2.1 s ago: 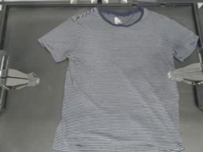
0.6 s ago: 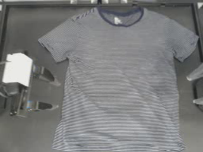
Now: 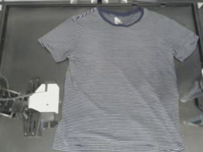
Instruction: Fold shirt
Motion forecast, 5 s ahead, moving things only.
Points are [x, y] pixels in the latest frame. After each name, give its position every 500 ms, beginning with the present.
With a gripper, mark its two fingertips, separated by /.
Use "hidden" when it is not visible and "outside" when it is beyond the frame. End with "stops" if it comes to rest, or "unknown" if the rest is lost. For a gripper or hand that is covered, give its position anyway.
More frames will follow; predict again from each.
navy and white striped t-shirt: [120, 79] [120, 79] [120, 79] [120, 79] [120, 79] [120, 79] [120, 79] [120, 80] [119, 80] [119, 82] [118, 84]
left gripper: [61, 103]/[60, 123] [65, 113]/[65, 133] [70, 122]/[69, 142] [79, 127]/[78, 147] [81, 130]/[80, 150] [83, 129]/[82, 149] [84, 129]/[83, 147] [83, 135]/[82, 144] [81, 140]/[81, 143] [77, 142]/[77, 145] [68, 147]/[68, 150]
right gripper: [181, 100]/[184, 122] [178, 109]/[180, 131] [175, 118]/[176, 139] [171, 119]/[171, 140] [165, 124]/[165, 144] [162, 125]/[161, 145] [160, 126]/[158, 144] [159, 129]/[158, 139] [158, 132]/[158, 134] [161, 135]/[160, 138] [168, 142]/[168, 144]

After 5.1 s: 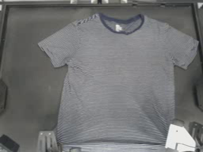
navy and white striped t-shirt: [118, 84] [117, 88] [118, 78] [119, 68] [120, 65] [119, 61] [119, 58] [119, 55] stops
left gripper: [67, 148]/[67, 151] [54, 149]/[54, 151] [61, 119]/[61, 121] [67, 90]/[67, 92] [68, 63]/[69, 65] [72, 45]/[73, 47] [77, 33]/[77, 35] [79, 27]/[80, 29] [81, 26]/[82, 28] [83, 27]/[84, 29] [84, 26]/[87, 31]
right gripper: [169, 142]/[169, 145] [180, 147]/[180, 150] [186, 119]/[185, 121] [190, 91]/[190, 93] [187, 69]/[187, 71] [184, 44]/[184, 46] [177, 34]/[177, 36] [170, 27]/[170, 29] [165, 25]/[164, 27] [162, 26]/[161, 28] [161, 26]/[159, 31]

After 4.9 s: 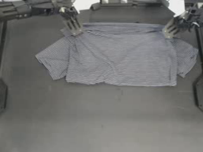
left gripper: [85, 28]/[86, 30] [81, 21]/[89, 32] [73, 19]/[82, 31] [62, 24]/[71, 38] [50, 36]/[59, 49] [49, 43]/[58, 56] [51, 50]/[61, 63] [55, 54]/[64, 66] [57, 57]/[63, 65] [59, 58]/[60, 60] [59, 56]/[60, 58]
right gripper: [161, 28]/[160, 30] [164, 23]/[158, 32] [170, 22]/[163, 34] [177, 27]/[172, 41] [180, 34]/[175, 49] [180, 36]/[175, 50] [180, 36]/[175, 50] [180, 36]/[175, 50] [180, 36]/[175, 51] [180, 37]/[176, 52] [181, 40]/[178, 54]

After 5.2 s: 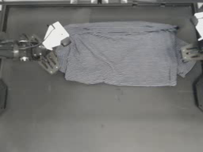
left gripper: [58, 55]/[60, 56] [56, 53]/[57, 55] [53, 51]/[54, 53] [53, 51]/[54, 53] [53, 52]/[54, 54] [53, 52]/[54, 54] [53, 52]/[54, 54] [56, 49]/[57, 51] [58, 46]/[60, 48] [79, 44]/[80, 46] [91, 47]/[92, 49]
right gripper: [182, 41]/[179, 55] [182, 41]/[179, 56] [182, 42]/[180, 56] [180, 41]/[178, 55] [178, 42]/[176, 55] [177, 44]/[176, 52] [177, 46]/[176, 49] [172, 43]/[172, 45] [167, 39]/[167, 41] [160, 37]/[160, 39] [150, 39]/[150, 41]

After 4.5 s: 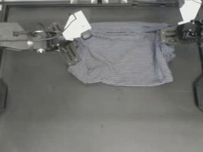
left gripper: [80, 44]/[81, 46] [92, 48]/[93, 50] [102, 51]/[103, 53] [107, 51]/[108, 55] [104, 46]/[109, 57] [102, 43]/[107, 56] [100, 39]/[105, 55] [98, 45]/[102, 62] [97, 54]/[98, 70] [96, 61]/[95, 78] [95, 64]/[94, 81]
right gripper: [160, 37]/[160, 39] [150, 39]/[150, 42] [141, 42]/[141, 44] [136, 44]/[136, 47] [132, 40]/[133, 48] [134, 37]/[134, 49] [136, 35]/[134, 49] [140, 43]/[138, 59] [143, 53]/[143, 69] [147, 63]/[147, 80] [145, 65]/[146, 81]

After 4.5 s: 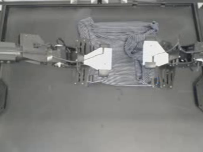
navy and white striped t-shirt: [118, 53] [118, 53] [118, 53] [118, 53] [118, 53] [117, 53] [117, 54] [117, 56] [114, 65] [111, 75] [105, 87]
left gripper: [96, 61]/[95, 78] [95, 64]/[94, 81] [94, 67]/[93, 83] [94, 70]/[92, 85] [94, 76]/[93, 82] [93, 77]/[92, 80] [91, 76]/[91, 79] [89, 77]/[89, 79] [86, 86]/[86, 89] [81, 96]/[81, 98] [73, 106]/[74, 109]
right gripper: [147, 63]/[147, 80] [145, 65]/[146, 81] [144, 67]/[144, 83] [142, 70]/[142, 85] [140, 76]/[140, 81] [140, 77]/[139, 80] [140, 76]/[140, 79] [142, 77]/[141, 79] [148, 85]/[148, 88] [150, 94]/[150, 97] [150, 101]/[150, 104]

